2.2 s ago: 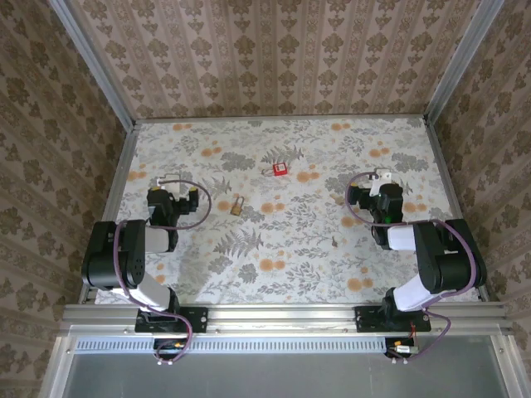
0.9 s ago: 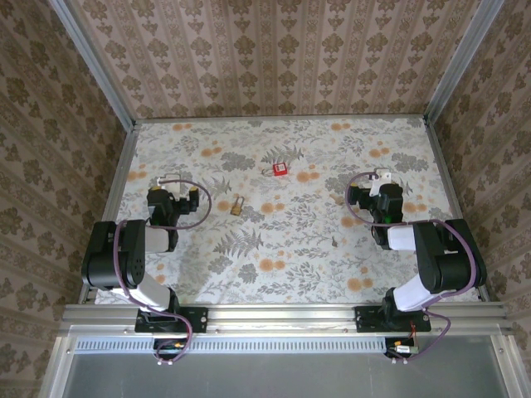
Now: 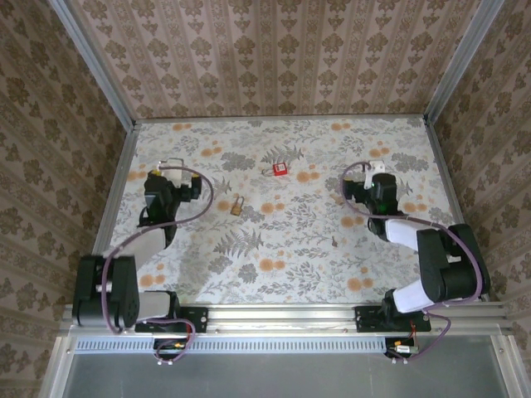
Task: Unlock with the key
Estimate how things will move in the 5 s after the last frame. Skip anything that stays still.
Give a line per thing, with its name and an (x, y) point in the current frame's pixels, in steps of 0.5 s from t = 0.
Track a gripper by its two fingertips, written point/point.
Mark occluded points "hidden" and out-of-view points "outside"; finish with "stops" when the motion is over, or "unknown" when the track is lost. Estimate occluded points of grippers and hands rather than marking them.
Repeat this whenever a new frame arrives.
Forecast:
robot's left gripper: (163, 171)/(193, 174) (144, 181)/(171, 169) (163, 202)/(181, 187) (218, 213)/(240, 207) (227, 212)/(249, 208) (230, 214)/(252, 210) stops
robot's right gripper: (349, 180)/(377, 178) (358, 157)/(386, 167) (341, 199)/(358, 205) (342, 229)/(345, 230) (336, 242)/(339, 243) (333, 243)/(337, 243) (332, 242)/(335, 243) (333, 243)/(337, 244) (333, 243)/(337, 243) (334, 243)/(334, 244) (331, 235)/(331, 235)

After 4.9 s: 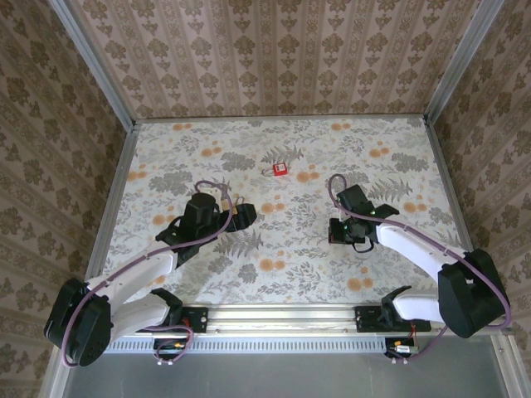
small silver key: hidden hidden hidden (300, 219) (298, 221) (295, 221) (295, 221) (295, 221) hidden hidden (293, 208)
robot's left gripper: (231, 213)/(253, 210) (243, 217)/(265, 219) (269, 221)/(284, 235) (286, 215)/(297, 234) (295, 216)/(302, 227) (297, 216)/(303, 225) (299, 217)/(303, 224) (300, 218)/(302, 221) (301, 219)/(301, 220) (296, 208)/(297, 208) (287, 204)/(287, 205)
robot's right gripper: (331, 236)/(332, 236) (323, 224)/(324, 224) (311, 210)/(311, 210) (304, 211)/(304, 211) (303, 212)/(303, 212) (301, 211)/(302, 211) (300, 213)/(301, 212) (300, 212)/(300, 212) (300, 213)/(300, 213) (299, 211)/(309, 210) (315, 198)/(324, 201)

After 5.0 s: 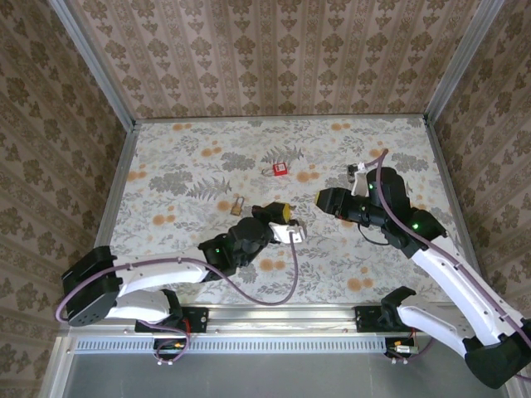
small silver key: (293, 208) (297, 215) (306, 226) (308, 223) (307, 216) (305, 211) stops
robot's left gripper: (287, 204)/(287, 205) (294, 209)/(293, 209) (301, 219)/(300, 220) (303, 221)/(303, 222) (300, 210)/(300, 211) (300, 206)/(300, 206) stops
robot's right gripper: (316, 198)/(324, 201) (314, 208)/(320, 211) (317, 204)/(322, 206) (316, 217)/(320, 220) (314, 209)/(315, 211) (308, 214)/(309, 217) (308, 211)/(309, 214) (308, 211)/(309, 213) stops

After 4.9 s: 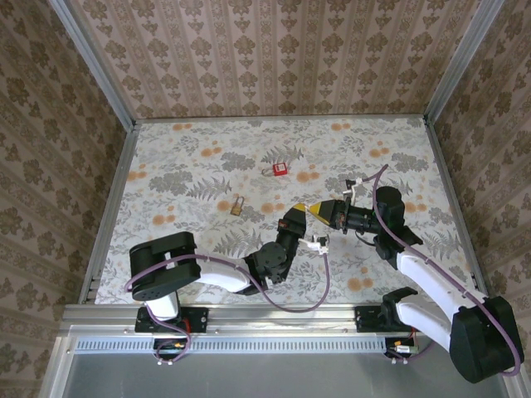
small silver key: (306, 208) (307, 208) (308, 208) (309, 208) (309, 208) (310, 208) (311, 208) (311, 208) (316, 204) (319, 208) (319, 211)
robot's left gripper: (301, 205)/(301, 206) (302, 206)/(302, 206) (303, 206)/(303, 207) (306, 209)/(306, 209) (305, 208)/(305, 209) (305, 210)/(305, 210) (305, 210)/(305, 210) (306, 210)/(305, 212) (291, 204)/(291, 212) (248, 171)/(258, 182) (215, 187)/(232, 193)
robot's right gripper: (310, 209)/(310, 210) (311, 208)/(312, 211) (311, 209)/(312, 211) (311, 208)/(311, 209) (311, 208)/(312, 210) (313, 205)/(315, 208) (314, 207)/(314, 207) (315, 207)/(315, 207) (319, 203)/(319, 203) (323, 206)/(323, 206) (321, 209)/(322, 209)

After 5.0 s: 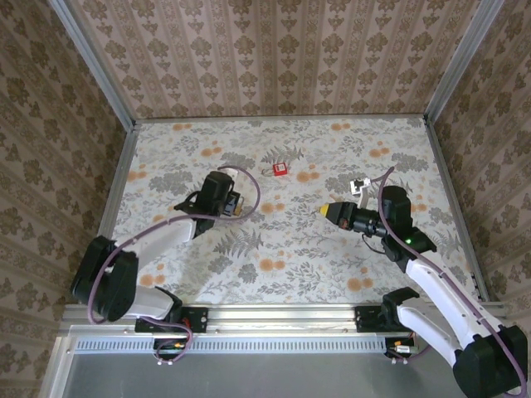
small silver key: (319, 211) (319, 213) (319, 215) (321, 216) (321, 217) (316, 220) (306, 226) (306, 225) (307, 225) (306, 225) (299, 226)
robot's left gripper: (215, 188)/(232, 194) (215, 198)/(232, 200) (223, 210)/(239, 210) (232, 215)/(248, 213) (257, 217)/(271, 215) (272, 201)/(278, 205) (293, 210)/(295, 218) (298, 221)/(299, 230) (305, 228)/(305, 234) (305, 231)/(305, 231) (295, 229)/(296, 229)
robot's right gripper: (321, 209)/(321, 209) (321, 212)/(321, 212) (322, 212)/(322, 212) (324, 214)/(324, 214) (325, 216)/(326, 216) (321, 214)/(321, 214) (311, 224)/(311, 224) (311, 223)/(312, 222) (311, 223)/(311, 223) (310, 224)/(310, 223) (314, 226)/(321, 219)

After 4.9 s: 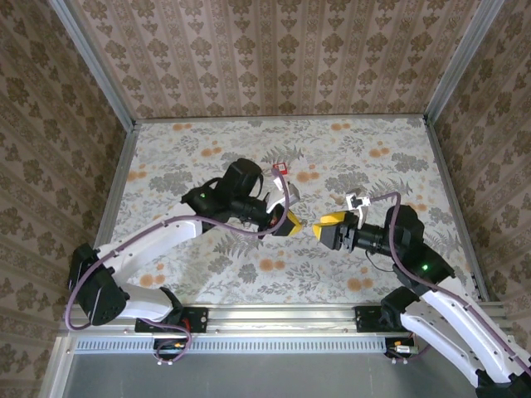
small silver key: (301, 224) (291, 234) (291, 235) (291, 237) (292, 238) (296, 237) (300, 236) stops
robot's left gripper: (299, 228)/(299, 229) (287, 238)/(287, 239) (288, 241)/(288, 242) (288, 241)/(288, 242) (289, 242)/(289, 243) (283, 227)/(286, 243) (241, 195)/(258, 204) (241, 208)/(261, 210) (241, 212)/(259, 214) (243, 209)/(257, 215) (244, 212)/(255, 217)
robot's right gripper: (313, 227)/(320, 220) (307, 225)/(311, 219) (296, 236)/(298, 231) (293, 238)/(295, 235) (293, 237)/(294, 237) (299, 236)/(299, 235) (304, 233)/(305, 233) (305, 233)/(306, 233) stops

